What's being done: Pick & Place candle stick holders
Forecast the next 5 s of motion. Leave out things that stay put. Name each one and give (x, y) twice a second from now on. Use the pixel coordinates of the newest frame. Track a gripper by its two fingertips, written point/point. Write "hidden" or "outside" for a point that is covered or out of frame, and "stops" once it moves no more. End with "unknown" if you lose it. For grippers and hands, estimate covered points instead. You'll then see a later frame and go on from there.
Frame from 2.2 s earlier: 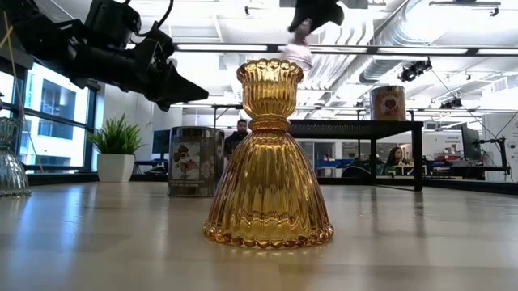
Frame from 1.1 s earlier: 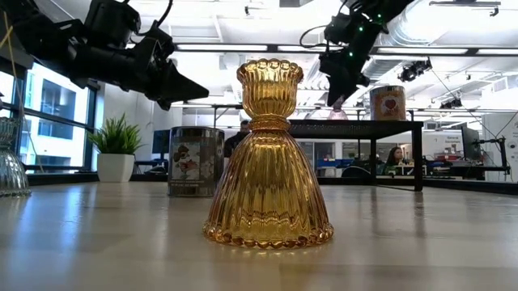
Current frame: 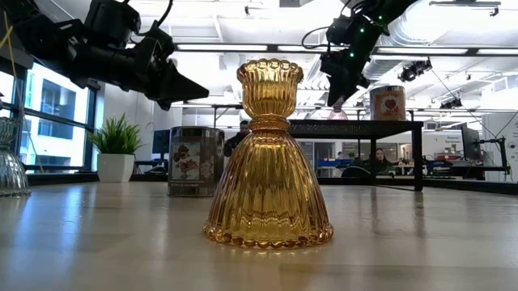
candle tin with grey label: (196, 162) (196, 162) (196, 162) (196, 162) (196, 162) (196, 162) (203, 157) (231, 133) (324, 145) (322, 164) (322, 164)
robot's left gripper: (208, 93)/(208, 93) (208, 93)/(208, 93) (208, 93)/(208, 93) (208, 93)/(208, 93) (199, 92)/(199, 92) (184, 117)/(175, 115) (183, 135)/(181, 135) (225, 96)/(225, 96) (315, 119)/(315, 119) (323, 129)/(322, 130) (279, 91)/(279, 91)
robot's right gripper: (329, 106)/(334, 107) (330, 108)/(336, 109) (324, 103)/(332, 104) (330, 45)/(332, 46) (352, 46)/(353, 47) (351, 51)/(351, 51) (351, 51)/(351, 51) (351, 49)/(351, 49) (351, 48)/(351, 48) (351, 47)/(351, 47) (355, 50)/(355, 50)

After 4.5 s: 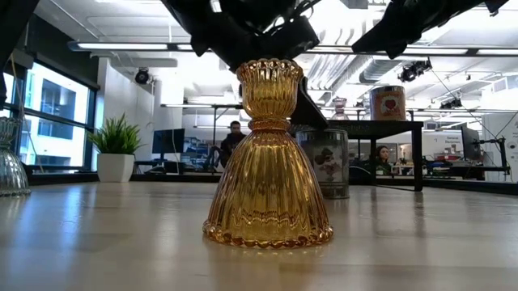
candle tin with grey label: (322, 164) (322, 164) (322, 164) (322, 164) (322, 164) (323, 155) (326, 112) (333, 76) (349, 99) (350, 104) (351, 106)
robot's left gripper: (323, 129)/(322, 130) (279, 91)/(279, 91) (234, 101)/(234, 100) (226, 116)/(226, 116) (226, 118)/(226, 118) stops
robot's right gripper: (351, 47)/(351, 47) (355, 50)/(355, 50) (346, 64)/(345, 66) (341, 115)/(334, 116) (338, 138)/(334, 138) (332, 137)/(331, 137) (323, 73)/(322, 73) (346, 38)/(346, 38) (353, 76)/(353, 76) (354, 85)/(354, 85) (357, 87)/(357, 87)

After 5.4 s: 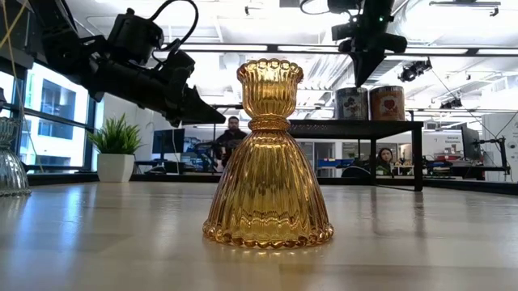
amber glass candlestick holder: (269, 160) (269, 160) (269, 160) (269, 160) (267, 150) (266, 140) (269, 112) (288, 36) (302, 71) (302, 97) (307, 103)
robot's right gripper: (357, 87)/(356, 87) (344, 57)/(341, 57) (336, 61)/(336, 61) (311, 34)/(306, 45) (283, 30)/(257, 77) (260, 83)/(241, 104) (254, 32)/(245, 55) (290, 8)/(295, 19) (295, 56)/(301, 60) (296, 86)/(303, 89) (300, 95)/(308, 98)

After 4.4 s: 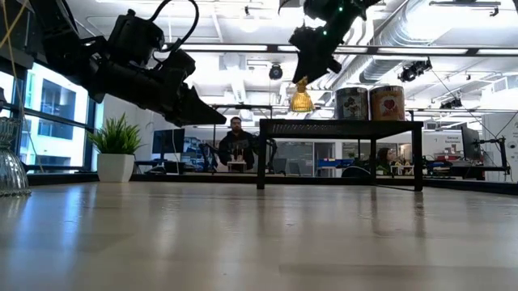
amber glass candlestick holder: (301, 96) (306, 102) (311, 108) (312, 111) stops
robot's right gripper: (295, 82)/(301, 85) (300, 93)/(307, 96) (302, 102)/(309, 104) (304, 102)/(311, 105) (303, 102)/(311, 105) (304, 103)/(312, 106) (304, 103)/(312, 106) (301, 98)/(311, 101) (306, 43)/(308, 44) (328, 21)/(328, 22) (411, 14)/(411, 14)

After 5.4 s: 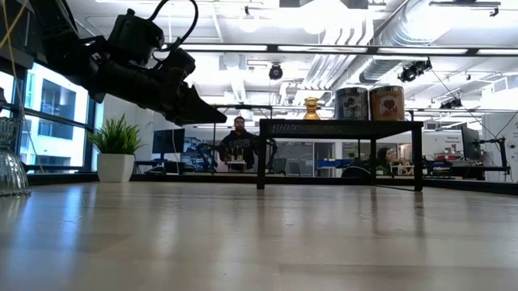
candle tin with green label: hidden hidden hidden (497, 155) (344, 158) (337, 165) (337, 165) (332, 165) (327, 136) (303, 66) (311, 83)
robot's right gripper: outside outside outside outside (356, 128)/(356, 128) (348, 111)/(345, 109) (345, 126)/(343, 127) (338, 141)/(337, 141) (329, 106)/(328, 106) (310, 37)/(310, 37) (318, 65)/(318, 65)

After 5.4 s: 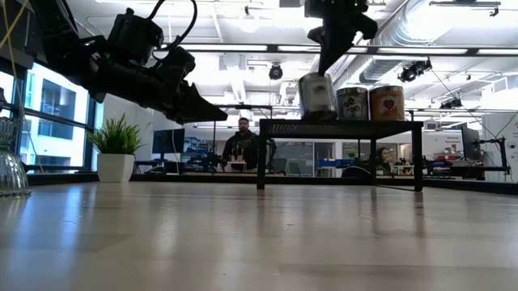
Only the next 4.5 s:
robot's left gripper: (227, 117)/(227, 117) (227, 117)/(227, 117) (227, 117)/(227, 117) (227, 117)/(227, 117) (227, 117)/(227, 117) (227, 117)/(227, 117) (227, 117)/(227, 117) (226, 118)/(226, 118) (224, 124)/(224, 124) (195, 109)/(195, 109)
robot's right gripper: (320, 71)/(320, 71) (321, 76)/(321, 76) (321, 88)/(321, 88) (323, 92)/(323, 92) (318, 77)/(318, 77) (320, 84)/(320, 84) (319, 85)/(319, 85) (313, 76)/(313, 76) (325, 54)/(325, 54) (354, 74)/(354, 74)

